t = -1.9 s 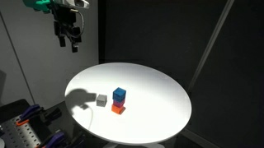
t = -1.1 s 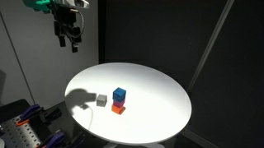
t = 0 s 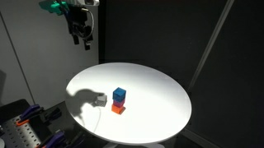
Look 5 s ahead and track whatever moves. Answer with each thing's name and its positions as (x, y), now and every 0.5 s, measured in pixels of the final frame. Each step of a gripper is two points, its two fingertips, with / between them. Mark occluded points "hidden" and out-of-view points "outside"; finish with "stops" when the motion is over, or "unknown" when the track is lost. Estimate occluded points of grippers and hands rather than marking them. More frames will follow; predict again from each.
gripper: (87, 50)/(77, 45) (99, 47)/(90, 42) (108, 50)/(99, 45) (112, 56)/(104, 51) (114, 64)/(106, 59) (114, 67)/(106, 62) (114, 68)/(105, 63) (113, 74)/(103, 69) (111, 80)/(101, 75) (111, 85)/(100, 80) (111, 89)/(101, 83)

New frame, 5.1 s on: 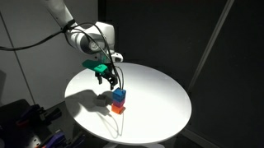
blue cube: (119, 95) (119, 95) (121, 96) (123, 96) (131, 111) (138, 122) stops
magenta cube: (119, 102) (119, 102) (120, 102) (121, 102) (124, 107) (126, 110) stops
gripper: (111, 89)/(101, 84) (112, 93)/(101, 88) (113, 95)/(103, 90) (115, 96)/(105, 90) (122, 97)/(111, 91) (129, 98)/(118, 92) (132, 98)/(121, 92) (130, 99)/(120, 92) (125, 99)/(119, 91) (124, 101)/(119, 92) (123, 103)/(119, 94)

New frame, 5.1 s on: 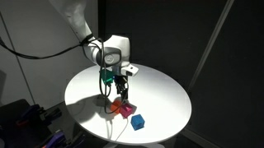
gripper: (123, 103)/(119, 94) (123, 103)/(118, 95) (122, 103)/(117, 94) (121, 104)/(117, 95) (121, 106)/(117, 97) (120, 107)/(116, 98) (120, 107)/(116, 98) stops

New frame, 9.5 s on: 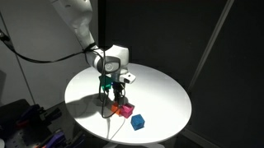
gripper: (119, 108)/(116, 101) (120, 107)/(117, 100) (120, 105)/(117, 98) (119, 105)/(115, 99) (119, 107)/(114, 102) (122, 110)/(116, 104) (125, 112)/(119, 105) (128, 114)/(121, 104) (130, 117)/(123, 106) (135, 117)/(129, 105) (138, 118)/(133, 106)

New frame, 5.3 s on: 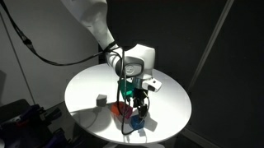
gripper: (140, 119)/(135, 108) (141, 124)/(136, 112) (142, 126)/(137, 114) (142, 126)/(137, 115) (143, 126)/(138, 114) (143, 124)/(138, 112) (142, 120)/(137, 109) (142, 120)/(136, 109) (141, 122)/(136, 111) (140, 124)/(135, 113) (140, 126)/(135, 115)

